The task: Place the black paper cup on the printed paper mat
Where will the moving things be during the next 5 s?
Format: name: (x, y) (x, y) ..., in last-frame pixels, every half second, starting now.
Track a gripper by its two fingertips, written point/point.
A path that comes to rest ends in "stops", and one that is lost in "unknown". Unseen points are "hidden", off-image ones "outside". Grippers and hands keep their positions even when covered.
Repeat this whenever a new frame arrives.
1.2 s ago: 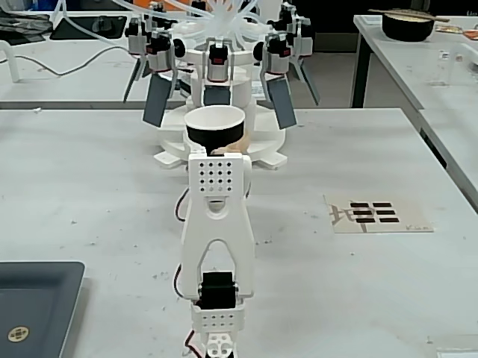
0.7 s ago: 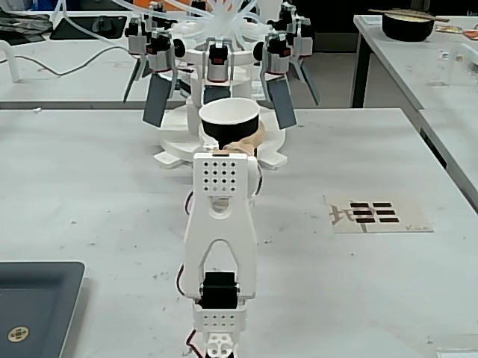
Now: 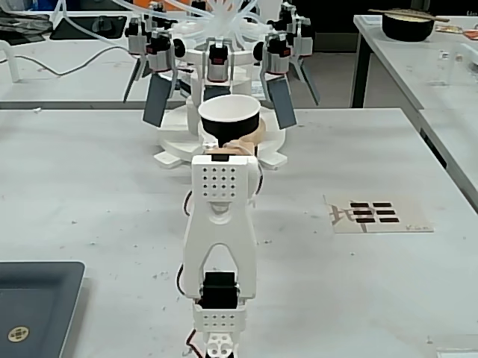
black paper cup: (229, 132) (229, 134) (229, 142) (232, 161) (278, 165) (317, 163) (350, 164) (366, 167) (376, 171) (384, 174) (383, 177)
gripper: (238, 128)/(232, 128) (237, 130)/(232, 130) (236, 137)/(231, 137) (241, 155)/(235, 155) (285, 160)/(279, 159) (324, 157)/(319, 156) (358, 156)/(352, 154) (374, 156)/(369, 154) (388, 159)/(383, 157) (391, 162)/(386, 161) (388, 175)/(381, 172)

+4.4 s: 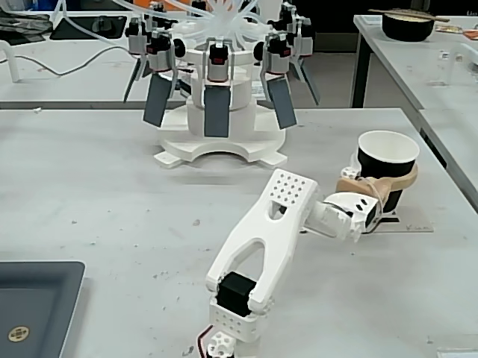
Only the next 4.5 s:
gripper: (390, 164)/(385, 162) (389, 173)/(384, 171) (385, 187)/(357, 174) (398, 187)/(354, 166) (386, 186)/(337, 162) (362, 166)/(316, 146) (316, 150)/(268, 135) (256, 145)/(220, 138) (228, 131)/(195, 129) (221, 123)/(195, 123)

